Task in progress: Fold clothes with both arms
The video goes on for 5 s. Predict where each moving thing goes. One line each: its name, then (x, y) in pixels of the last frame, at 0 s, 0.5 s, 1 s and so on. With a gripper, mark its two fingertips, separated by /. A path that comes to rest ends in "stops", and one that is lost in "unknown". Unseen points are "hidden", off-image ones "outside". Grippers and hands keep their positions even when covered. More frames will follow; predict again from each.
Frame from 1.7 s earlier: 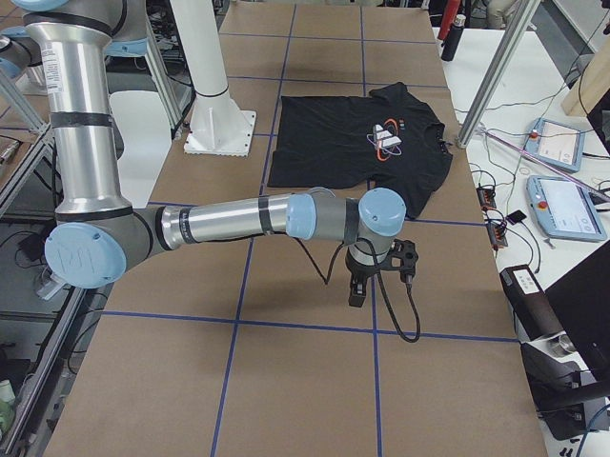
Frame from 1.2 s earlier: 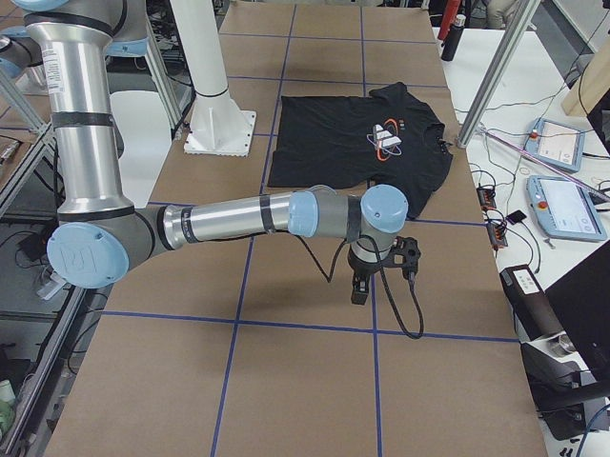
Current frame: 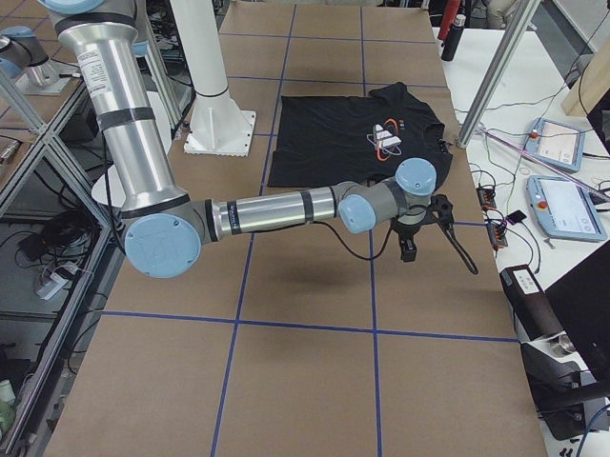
robot's left gripper: outside outside (398, 17)/(394, 22) (401, 38)/(400, 41) (402, 46)/(402, 48) stops
robot's right gripper: (396, 232)/(402, 260) (405, 222)/(413, 248) (415, 207)/(424, 230) (414, 196)/(422, 218) (412, 203)/(421, 223) (409, 208)/(417, 226) (409, 215)/(413, 224) (412, 217)/(413, 219) (416, 198)/(416, 198) (408, 157)/(408, 157) (411, 147)/(411, 148)

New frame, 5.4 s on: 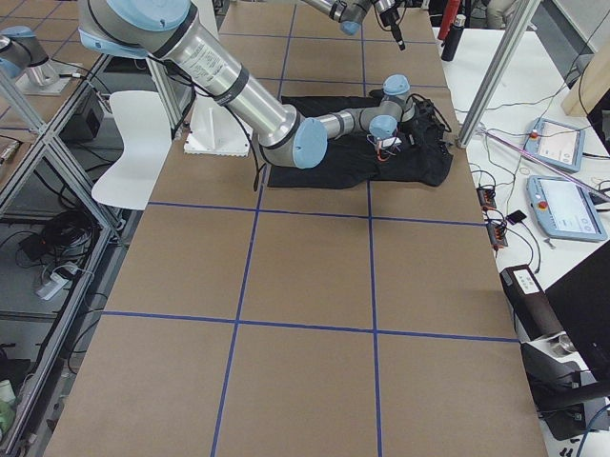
robot's left gripper: (403, 48)/(403, 50) (403, 62)/(404, 65) (404, 71)/(406, 76) (402, 73)/(404, 80) (400, 77)/(402, 84) (401, 79)/(402, 85) (400, 82)/(401, 86) (401, 85)/(401, 85) (405, 80)/(405, 80) (404, 86)/(404, 86) (412, 106)/(413, 106)
robot's right gripper: (413, 146)/(413, 146) (410, 134)/(412, 146) (407, 124)/(409, 144) (408, 126)/(410, 146) stops

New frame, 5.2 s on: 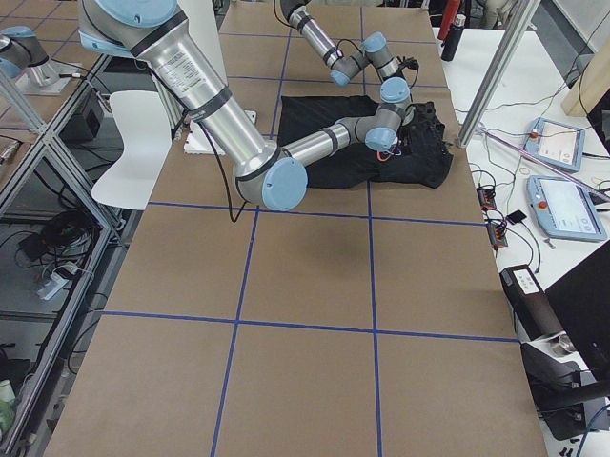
robot's left gripper: (412, 110)/(412, 110) (409, 109)/(413, 111) (386, 89)/(391, 88) (357, 68)/(361, 66) (341, 72)/(345, 72) (338, 76)/(341, 76) stops
robot's right gripper: (408, 131)/(409, 152) (407, 131)/(408, 152) (393, 126)/(393, 148) (361, 127)/(358, 149) (320, 145)/(315, 166) (290, 160)/(285, 180) (277, 163)/(272, 183) (274, 169)/(269, 188) (273, 171)/(269, 186) (272, 175)/(269, 185) (271, 178)/(270, 181)

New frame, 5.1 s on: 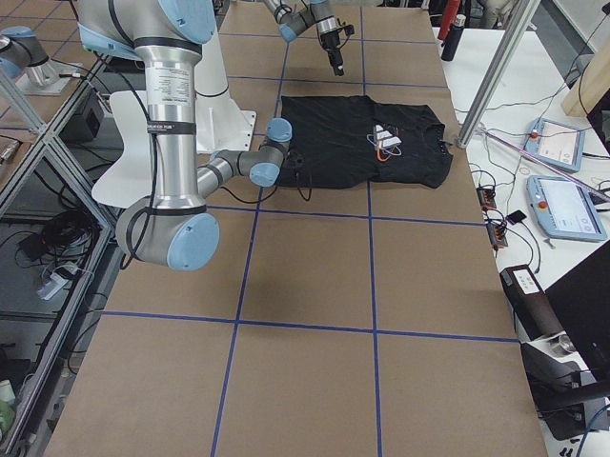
robot's left gripper: (338, 75)/(341, 76) (339, 75)/(342, 76) (339, 75)/(343, 76) (339, 75)/(343, 76) (339, 75)/(343, 76) (339, 75)/(343, 76) (339, 75)/(343, 76) (339, 75)/(343, 76) (339, 75)/(342, 75) (332, 76)/(335, 77) (304, 90)/(308, 92)
robot's right gripper: (271, 180)/(271, 180) (271, 179)/(271, 179) (270, 181)/(269, 183) (271, 175)/(268, 185) (270, 177)/(268, 186) (271, 177)/(269, 183) (271, 178)/(269, 185) (271, 179)/(269, 185) (271, 181)/(271, 181) (275, 173)/(274, 173) (277, 167)/(277, 167)

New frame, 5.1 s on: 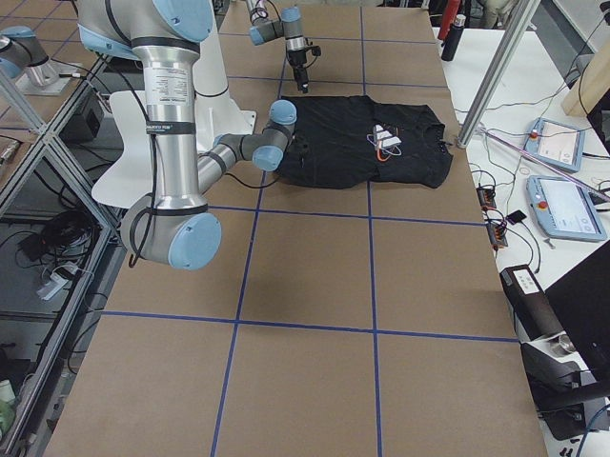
robot's left gripper: (301, 91)/(305, 94) (293, 94)/(297, 99) (290, 95)/(294, 100) (287, 96)/(291, 102) (285, 96)/(288, 102) stops

